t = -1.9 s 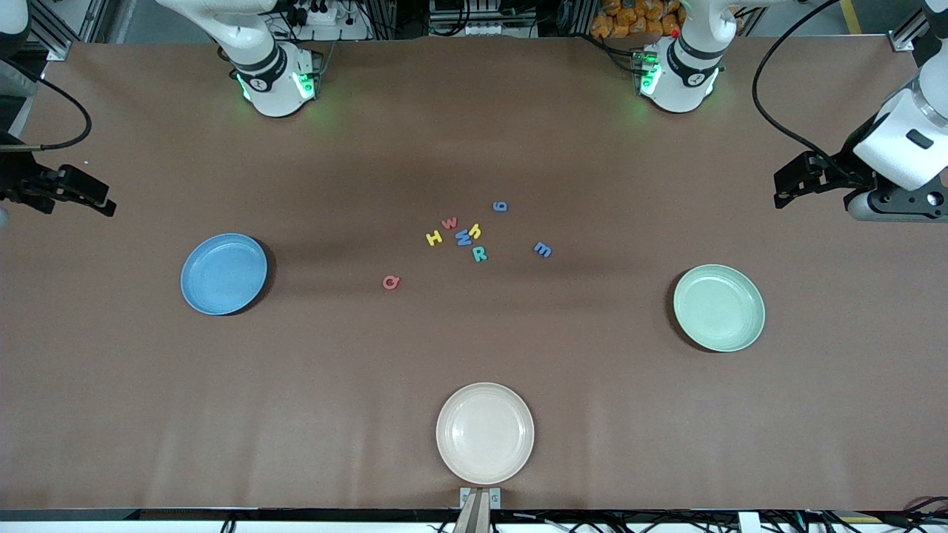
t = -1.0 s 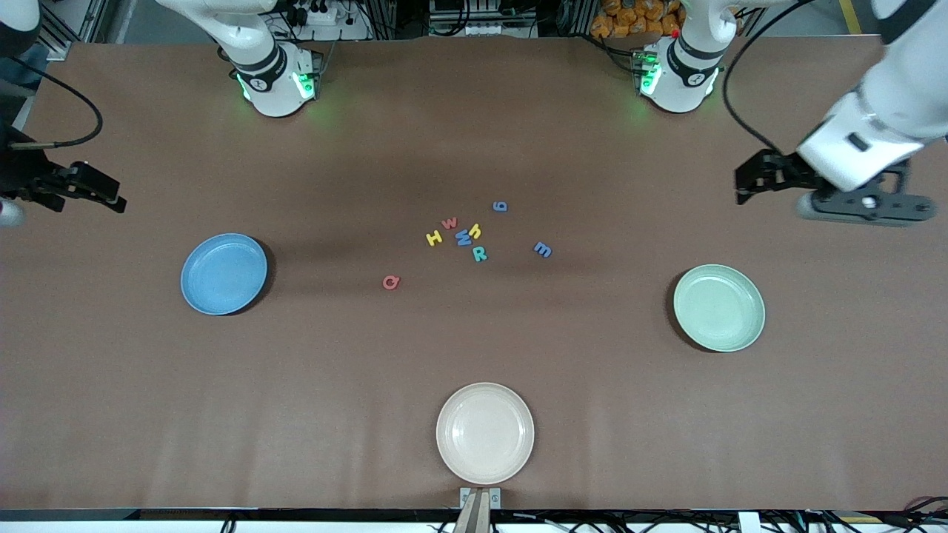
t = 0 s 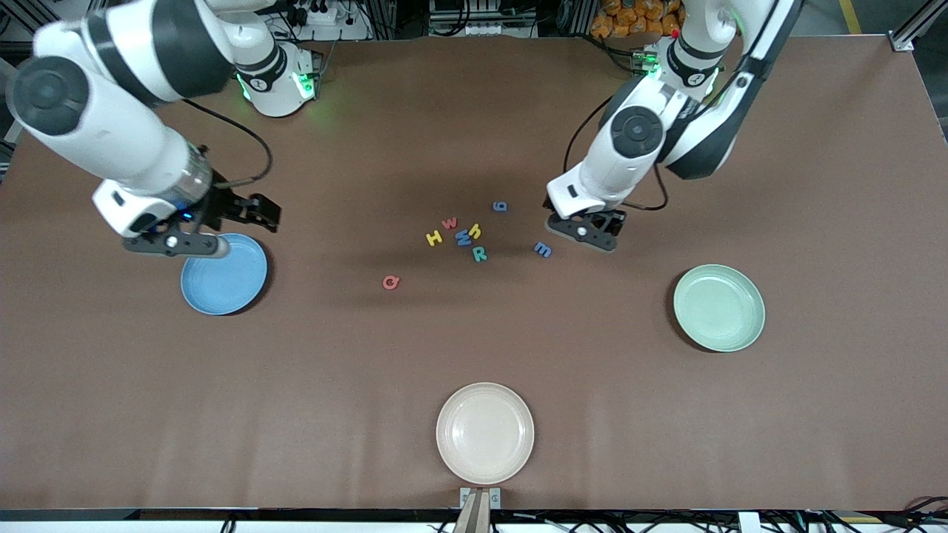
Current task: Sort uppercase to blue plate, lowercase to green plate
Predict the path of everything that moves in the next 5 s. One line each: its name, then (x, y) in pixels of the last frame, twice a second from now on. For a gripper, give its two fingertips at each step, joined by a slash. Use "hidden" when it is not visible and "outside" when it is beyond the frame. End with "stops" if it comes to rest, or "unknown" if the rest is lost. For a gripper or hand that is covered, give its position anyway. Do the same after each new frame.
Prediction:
robot's left gripper: (556, 217)/(596, 232) (530, 219)/(566, 234) (530, 238)/(565, 253) (529, 240)/(562, 257) (530, 244)/(560, 260) (530, 245)/(554, 258) (540, 259)/(555, 265) (607, 291)/(624, 295) (707, 303)/(726, 308) (737, 296)/(759, 302) (716, 291)/(760, 302)
robot's right gripper: (221, 226)/(272, 227) (298, 269)/(343, 273) (338, 292)/(378, 299) (362, 291)/(397, 296) (369, 286)/(398, 292) (377, 282)/(403, 287) (380, 282)/(402, 287) stops

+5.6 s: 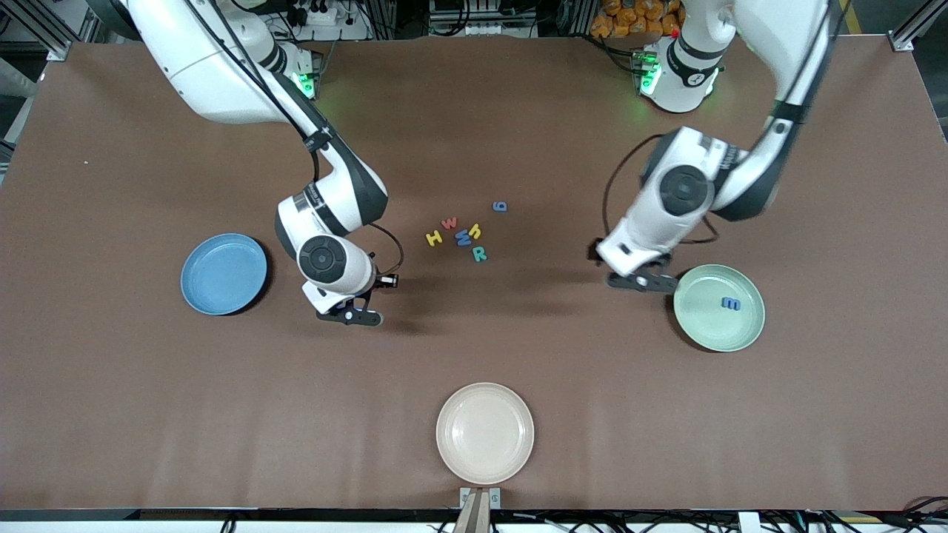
blue lowercase letter g: (499, 206) hidden hidden hidden hidden hidden hidden hidden hidden hidden (700, 293)
robot's left gripper: (599, 263)/(641, 266) (514, 211)/(553, 215) (479, 197)/(515, 202) (476, 199)/(511, 206) (481, 201)/(515, 206) (483, 203)/(515, 207) (490, 206)/(506, 208) (501, 221)/(515, 222) (571, 262)/(588, 262) (690, 288)/(708, 290) (705, 284)/(732, 286)
robot's right gripper: (365, 281)/(381, 283) (301, 295)/(317, 294) (223, 301)/(241, 297) (220, 293)/(237, 288) (222, 292)/(247, 286) (250, 291)/(275, 286) (308, 275)/(334, 275) (358, 259)/(383, 262) (400, 238)/(424, 244) (436, 224)/(458, 234) (436, 233)/(457, 243)

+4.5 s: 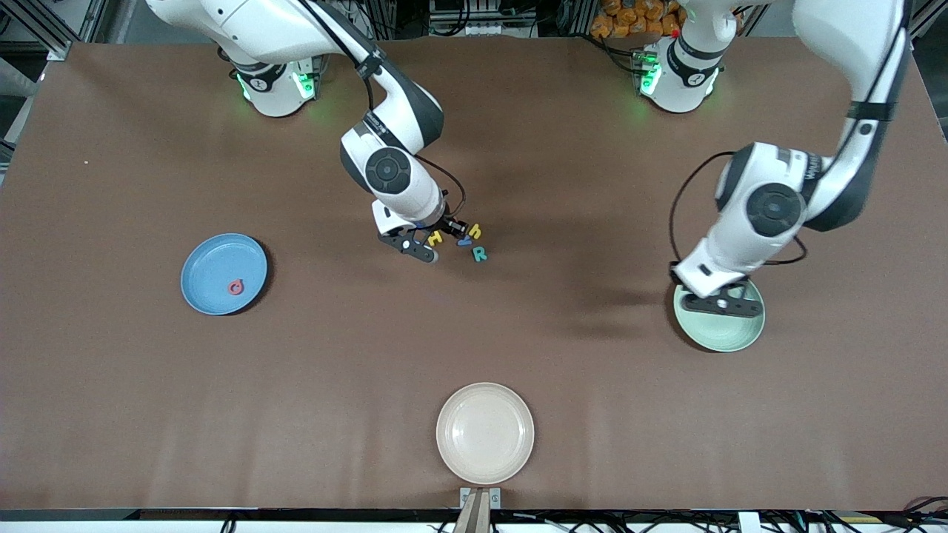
robot's left gripper: (688, 288)/(706, 290) (705, 284)/(732, 286) (715, 295)/(763, 298) (737, 285)/(792, 286) (755, 272)/(812, 271) (754, 265)/(810, 264) (756, 256)/(813, 254) stops
robot's right gripper: (436, 224)/(457, 234) (436, 232)/(457, 243) (443, 238)/(463, 248) (448, 237)/(468, 247) (450, 237)/(470, 247) stops

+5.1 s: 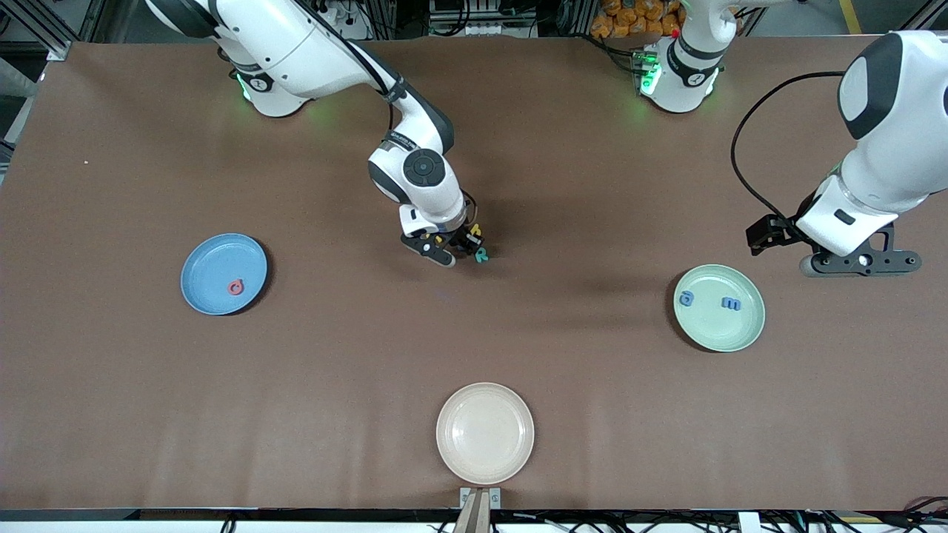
robot's left gripper: (755, 251)/(812, 250) (755, 251)/(812, 250) (748, 251)/(804, 250) (697, 245)/(748, 248) (593, 230)/(641, 243) (511, 219)/(552, 238) (470, 208)/(506, 227) (459, 211)/(490, 230) (462, 217)/(487, 230) stops
robot's right gripper: (453, 243)/(469, 251) (449, 246)/(465, 254) (430, 261)/(447, 268) (399, 280)/(417, 285) (336, 294)/(356, 295) (244, 302)/(264, 298) (205, 287)/(224, 279) (195, 283)/(226, 269) (221, 288)/(255, 277) (279, 278)/(314, 272) (315, 266)/(349, 262)

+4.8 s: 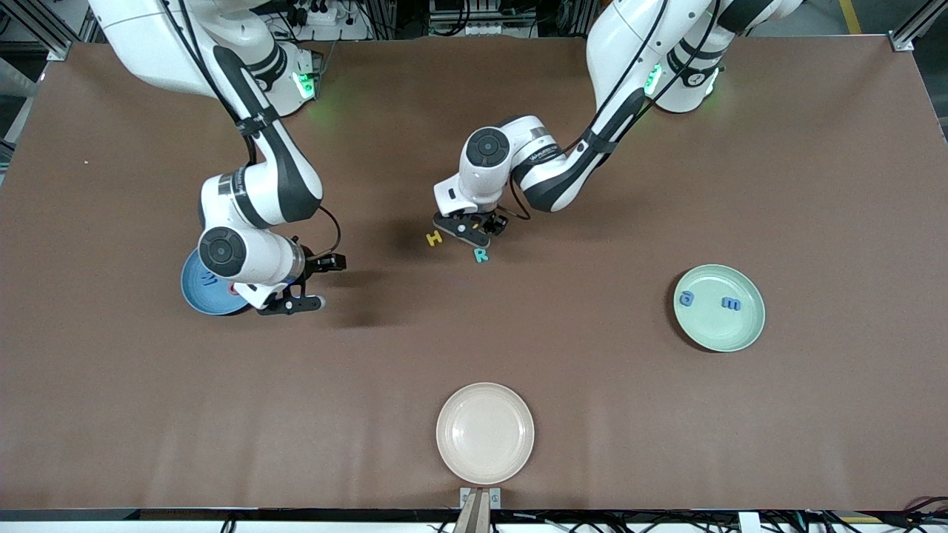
yellow lowercase letter k: (474, 231) (474, 231) (474, 231) (474, 231) (474, 231) hidden hidden hidden hidden (699, 286) (699, 286)
robot's left gripper: (461, 221)/(484, 232) (462, 224)/(484, 235) (461, 228)/(482, 238) (463, 229)/(480, 238) (466, 234)/(475, 239) (533, 259)/(545, 261) (643, 274)/(656, 273) (729, 274)/(742, 273) (717, 279)/(753, 278) (688, 280)/(736, 284) (665, 271)/(714, 280)
robot's right gripper: (304, 270)/(338, 266) (329, 260)/(363, 257) (329, 260)/(364, 257) (347, 253)/(382, 252) (362, 246)/(397, 247) (388, 237)/(421, 241) (419, 228)/(451, 237) (462, 241)/(492, 253) (461, 258)/(488, 269) stops

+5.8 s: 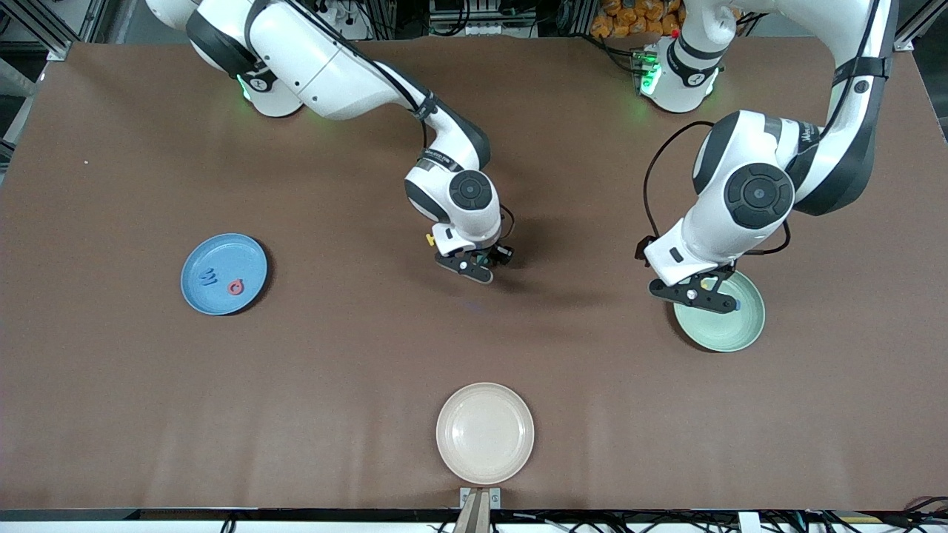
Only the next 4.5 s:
robot's left gripper: (649, 263)/(698, 275) (648, 263)/(697, 274) (646, 262)/(695, 273) (648, 261)/(698, 273) (658, 256)/(709, 267) (671, 250)/(723, 260) (675, 245)/(727, 254) (636, 240)/(685, 251) (533, 224)/(577, 238) (478, 212)/(514, 234)
robot's right gripper: (475, 253)/(495, 261) (474, 258)/(489, 264) (477, 257)/(489, 262) (478, 257)/(488, 261) (477, 258)/(488, 262) (460, 272)/(471, 275) (417, 287)/(429, 288) (324, 313)/(337, 311) (228, 316)/(240, 311) (222, 280)/(234, 275)

